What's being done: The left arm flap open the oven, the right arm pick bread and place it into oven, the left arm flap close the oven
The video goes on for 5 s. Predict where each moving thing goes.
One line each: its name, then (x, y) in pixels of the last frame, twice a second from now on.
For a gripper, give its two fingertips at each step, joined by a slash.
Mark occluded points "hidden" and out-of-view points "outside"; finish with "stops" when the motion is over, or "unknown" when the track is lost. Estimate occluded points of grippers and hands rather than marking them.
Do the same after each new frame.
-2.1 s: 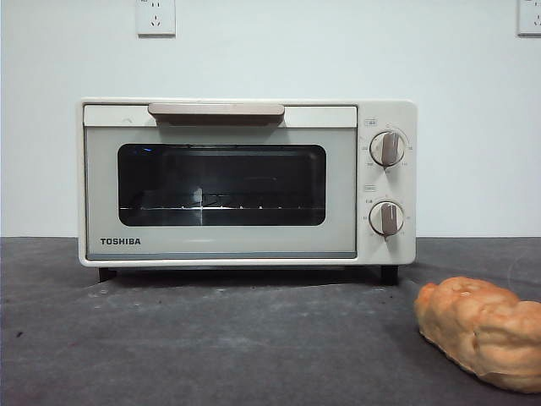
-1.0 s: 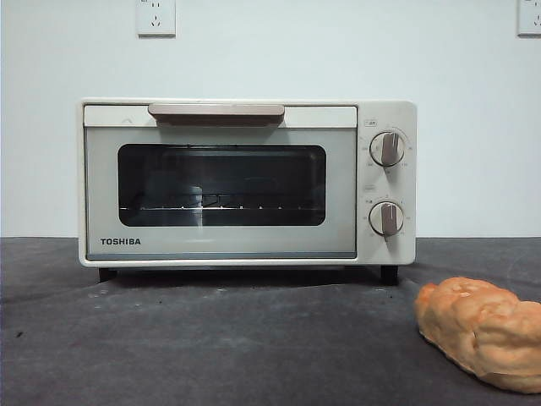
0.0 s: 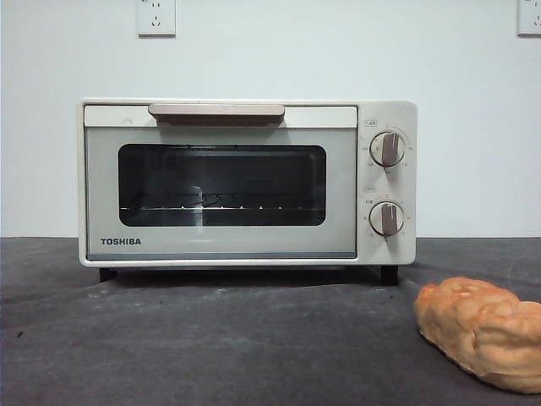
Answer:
golden bread loaf: (484, 334) (484, 334) (484, 334) (484, 334) (477, 261) (480, 129) (475, 83) (474, 74) (474, 74) (474, 74) (450, 78)
oven door with glass window: (221, 182) (221, 182) (221, 182) (221, 182) (221, 182) (221, 182) (221, 182) (221, 182) (216, 190) (210, 232) (209, 272)
left gripper: outside outside outside outside outside outside (186, 80)/(191, 74) (202, 102)/(208, 97) (209, 137)/(216, 130) (199, 170)/(208, 164) (190, 161)/(200, 155)
right gripper: outside outside (465, 204)/(534, 219) (448, 349)/(523, 328) (452, 273)/(499, 266) (455, 143)/(500, 134) (447, 97)/(493, 87) (445, 87)/(492, 78) (445, 87)/(492, 78) (445, 88)/(492, 79) (421, 90)/(468, 84)

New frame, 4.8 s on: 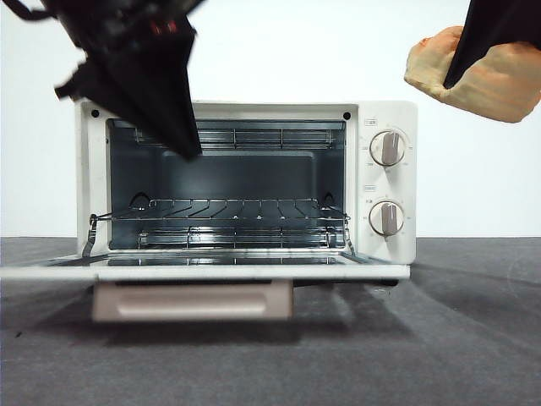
golden bread loaf: (474, 74) (420, 82) (337, 115) (250, 172) (237, 192) (232, 197) stops
left gripper: (190, 161)/(200, 155) outside outside outside outside outside outside outside outside outside (4, 261)/(14, 253)
right gripper: (445, 88)/(492, 79) (391, 92)/(438, 90) (314, 115)/(358, 121) (237, 162)/(274, 177) (219, 174)/(267, 196) (208, 141)/(274, 166) outside outside (385, 1)/(438, 46) (387, 0)/(439, 34) (385, 0)/(437, 33)

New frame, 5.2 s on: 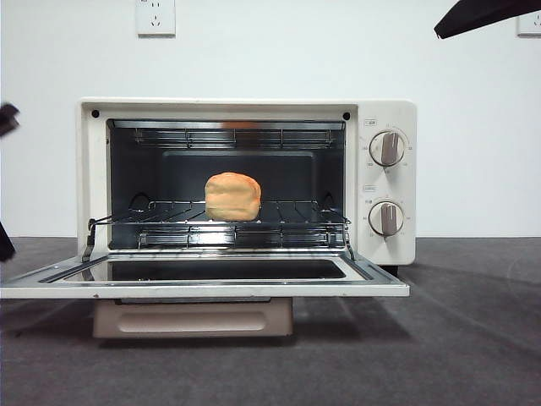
golden bread loaf: (232, 197) (233, 197) (236, 195) (238, 182) (240, 183) (241, 187) stops
oven door with glass window: (210, 278) (210, 278) (213, 272) (214, 213) (219, 184) stops
left gripper: (4, 261)/(14, 253) (19, 312)/(29, 303) (32, 312)/(42, 301) (70, 247)/(77, 238) (86, 205)/(91, 196) outside outside outside outside outside outside
right gripper: (384, 0)/(436, 33) (384, 0)/(436, 33) (384, 0)/(436, 33) (389, 0)/(441, 39) (392, 0)/(445, 43) (393, 0)/(445, 43) (392, 0)/(445, 42) (389, 0)/(442, 44) (366, 0)/(419, 25) (362, 0)/(415, 21) (362, 0)/(415, 21)

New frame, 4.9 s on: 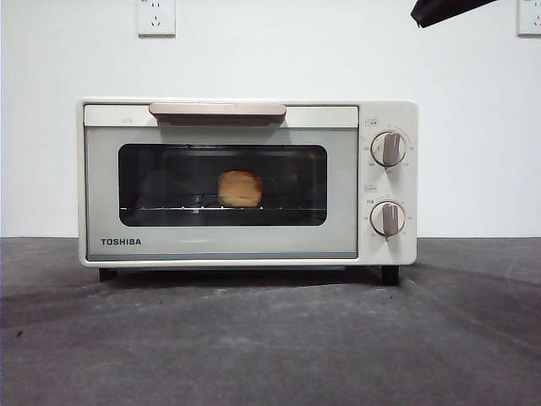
right gripper: (362, 0)/(415, 21) (362, 0)/(415, 21) (362, 0)/(415, 21) (362, 0)/(415, 21) (362, 0)/(415, 21) (362, 0)/(415, 21) (373, 0)/(426, 11) outside outside outside outside

